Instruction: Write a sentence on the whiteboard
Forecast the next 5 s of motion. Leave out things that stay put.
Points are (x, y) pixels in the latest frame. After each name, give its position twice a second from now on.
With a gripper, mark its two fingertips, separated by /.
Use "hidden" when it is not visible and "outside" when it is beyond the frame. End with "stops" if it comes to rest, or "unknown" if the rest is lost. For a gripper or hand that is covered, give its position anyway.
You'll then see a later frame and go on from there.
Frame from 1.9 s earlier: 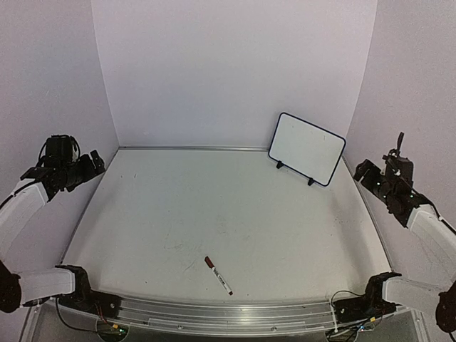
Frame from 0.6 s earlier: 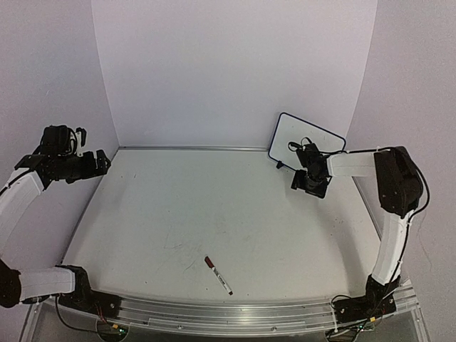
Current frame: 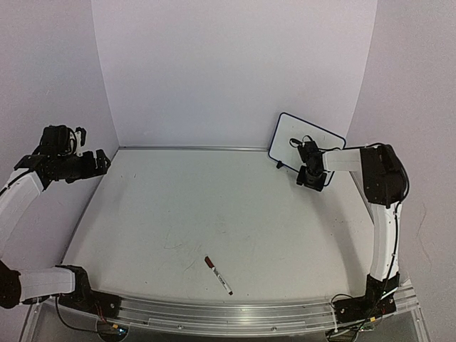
blue-framed whiteboard: (306, 149) (307, 148) (308, 148) (304, 150) (297, 153) (266, 165) (240, 177) (232, 181) stops
left gripper: (110, 165)/(103, 161) (110, 165)/(103, 161) (110, 165)/(103, 161) (110, 165)/(103, 161) (110, 166)/(103, 162) (110, 167)/(102, 163) (109, 168)/(102, 164) (110, 169)/(102, 165) (110, 169)/(102, 165) (113, 168)/(105, 164) (122, 171)/(113, 167)
right gripper: (299, 184)/(313, 184) (305, 181)/(312, 182) (306, 180)/(312, 182) (303, 182)/(309, 184) (298, 185)/(304, 186) (276, 199)/(282, 197) (258, 210)/(264, 207) (246, 216)/(260, 212) (245, 224)/(253, 217) (219, 269)/(228, 262) (216, 274)/(223, 269)

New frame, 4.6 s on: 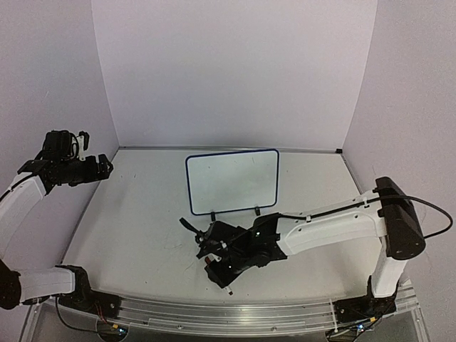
white marker pen: (220, 278) hidden hidden hidden hidden hidden (222, 225) (222, 203) (225, 182) (227, 181) (231, 187)
red marker cap: (209, 262) hidden hidden hidden hidden hidden (207, 211) (200, 191) (198, 176) (200, 175) (205, 181)
left gripper: (113, 167)/(105, 164) (124, 172)/(115, 167) (135, 176)/(124, 171) (147, 181)/(136, 175) (168, 190)/(161, 185) (189, 199)/(186, 195) (210, 209)/(211, 205) (203, 189)/(203, 185) (201, 174)/(201, 170) (203, 173)/(203, 168) (208, 178)/(208, 174)
right gripper: (213, 279)/(222, 273) (217, 273)/(224, 267) (220, 266)/(226, 262) (223, 260)/(227, 256) (224, 251)/(228, 247) (225, 242)/(229, 238) (227, 234)/(230, 229) (233, 210)/(234, 207) (229, 189)/(230, 185) (221, 188)/(224, 183) (221, 184)/(222, 179)

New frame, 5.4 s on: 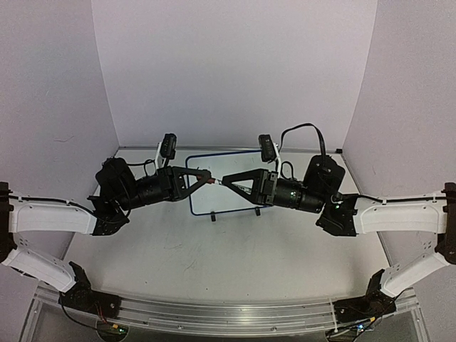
white marker pen: (232, 186) (232, 185) (233, 184) (238, 187) (244, 189) (256, 187) (272, 185) (275, 190) stops
red marker cap: (207, 180) (207, 178) (205, 176) (192, 168) (182, 166) (173, 197) (166, 240) (169, 242) (167, 243) stops
left gripper: (210, 176)/(210, 172) (210, 174)/(210, 171) (208, 172)/(208, 168) (195, 165)/(195, 161) (186, 163)/(186, 159) (177, 195)/(177, 191) (170, 240)/(171, 236) (174, 237)/(174, 233) (176, 225)/(172, 220) (178, 213)/(169, 207) (175, 186)/(165, 181)
right gripper: (222, 182)/(223, 178) (222, 182)/(223, 178) (224, 182)/(225, 179) (233, 186)/(234, 183) (240, 189)/(241, 186) (252, 186)/(253, 183) (267, 185)/(269, 182) (270, 190)/(272, 187) stops

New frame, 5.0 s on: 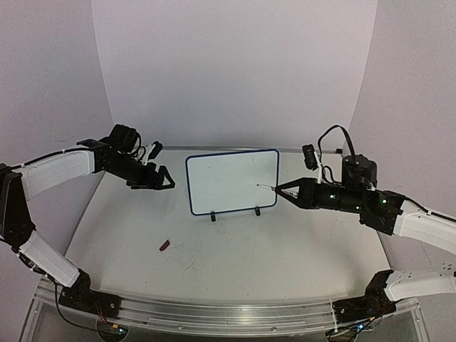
white marker pen: (279, 190) (269, 194) (259, 197) (246, 193) (235, 185) (228, 173) (224, 172) (218, 173) (213, 171) stops
left gripper: (175, 186)/(165, 181) (182, 180)/(178, 176) (190, 173)/(191, 170) stops
right gripper: (274, 190)/(276, 187) (264, 194)/(266, 191) (254, 198)/(256, 194) (242, 193)/(243, 190) (230, 185)/(231, 182) (223, 173)/(225, 171) (220, 172)/(222, 169) (215, 173)/(216, 170) (209, 172)/(211, 168) stops

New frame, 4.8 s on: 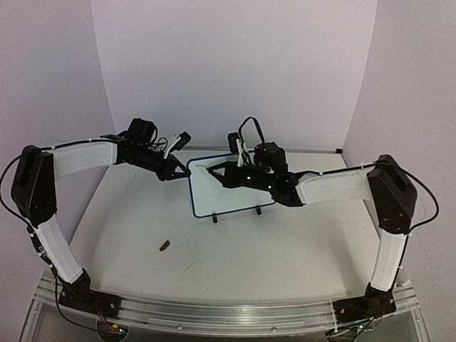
white marker pen: (212, 170) (211, 173) (210, 175) (211, 178) (214, 181) (214, 183) (211, 185) (216, 167) (220, 172) (219, 178) (217, 178)
right gripper: (207, 170)/(209, 167) (207, 173)/(208, 170) (206, 176)/(208, 172) (207, 179)/(209, 176) (210, 182)/(212, 179) (210, 183)/(211, 180) (207, 186)/(208, 183) (212, 167)/(213, 164) (215, 172)/(217, 169) (215, 178)/(216, 175) (214, 178)/(215, 175)

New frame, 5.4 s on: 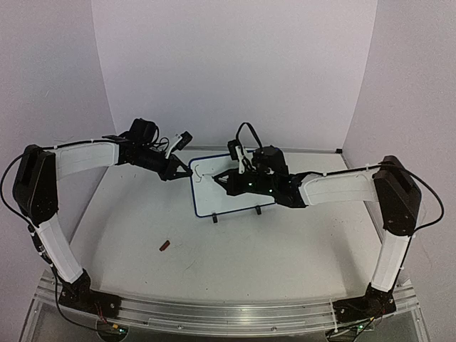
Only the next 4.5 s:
white marker pen: (217, 178) (220, 179) (222, 176) (221, 169) (219, 169) (218, 171) (219, 176) (220, 180) stops
right gripper: (213, 179)/(214, 176) (216, 179)/(217, 176) (218, 177)/(219, 174) (217, 170)/(218, 167) (214, 170)/(216, 167) (214, 172)/(216, 168) (215, 176)/(217, 173) (216, 181)/(217, 178) stops

